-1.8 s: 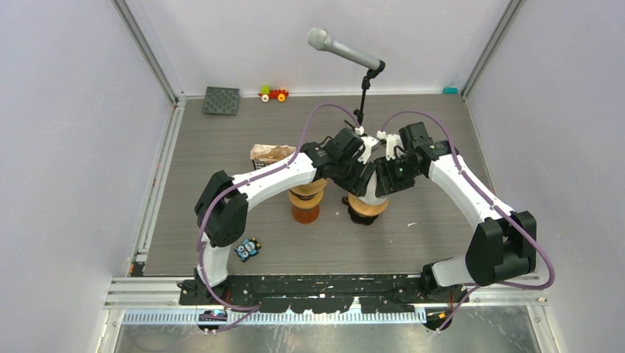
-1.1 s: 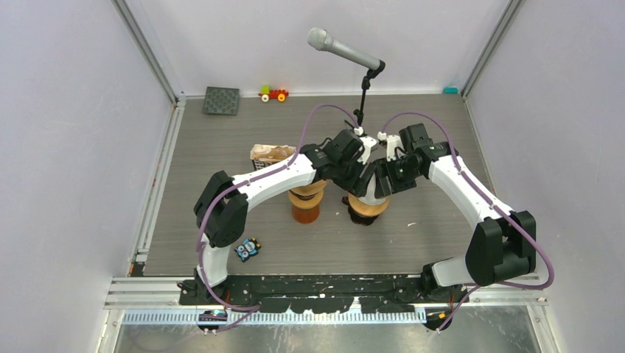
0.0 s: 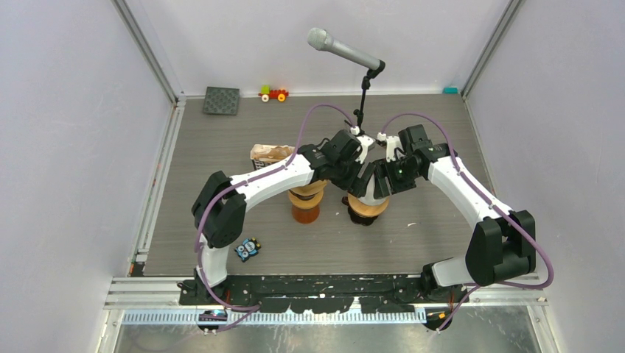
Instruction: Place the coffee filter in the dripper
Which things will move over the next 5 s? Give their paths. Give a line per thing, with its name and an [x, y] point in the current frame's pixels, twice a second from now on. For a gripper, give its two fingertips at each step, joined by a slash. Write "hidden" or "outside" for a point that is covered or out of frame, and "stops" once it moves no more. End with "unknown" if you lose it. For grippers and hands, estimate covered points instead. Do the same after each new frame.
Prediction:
robot's left gripper: [345, 182]/[364, 193] [345, 182]/[364, 194] [348, 172]/[367, 184] [350, 168]/[370, 179] [348, 153]/[369, 164] [322, 128]/[344, 138] [251, 126]/[279, 129] [213, 133]/[242, 133] [209, 133]/[240, 138] [212, 141]/[242, 145] [209, 142]/[239, 146]
robot's right gripper: [376, 196]/[391, 192] [376, 196]/[392, 192] [376, 187]/[392, 184] [376, 184]/[392, 180] [382, 167]/[398, 164] [386, 143]/[405, 139] [385, 136]/[409, 132] [384, 136]/[408, 134] [395, 135]/[421, 128] [397, 138]/[424, 133] [397, 142]/[424, 137]

